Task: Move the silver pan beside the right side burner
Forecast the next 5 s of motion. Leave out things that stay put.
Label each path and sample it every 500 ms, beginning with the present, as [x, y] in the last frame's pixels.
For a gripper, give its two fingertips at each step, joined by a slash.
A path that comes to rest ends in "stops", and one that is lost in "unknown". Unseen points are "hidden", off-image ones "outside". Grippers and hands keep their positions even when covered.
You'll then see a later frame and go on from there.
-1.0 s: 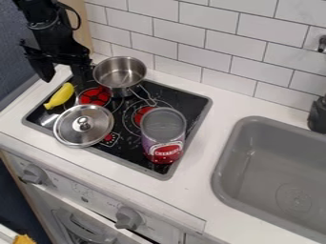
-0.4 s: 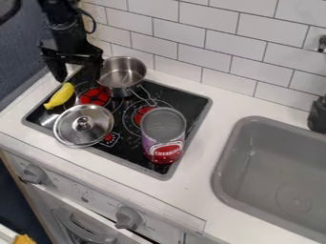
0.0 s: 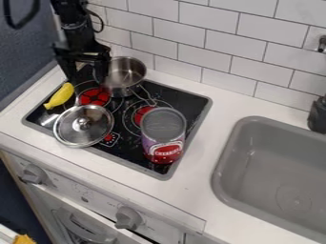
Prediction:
silver pan: [121, 77] [121, 77] [122, 77] [128, 81] [145, 68] [178, 60] [207, 75] [212, 98] [213, 108] stops
black robot gripper: [72, 82]/[100, 84] [81, 82]/[108, 84] [90, 84]/[103, 84] [101, 84]/[107, 83] [114, 77]/[121, 73] [145, 72]/[153, 67] [172, 87]/[180, 83] [178, 107]/[186, 105] [179, 113]/[187, 112] [170, 110]/[192, 108] [158, 98]/[195, 98]

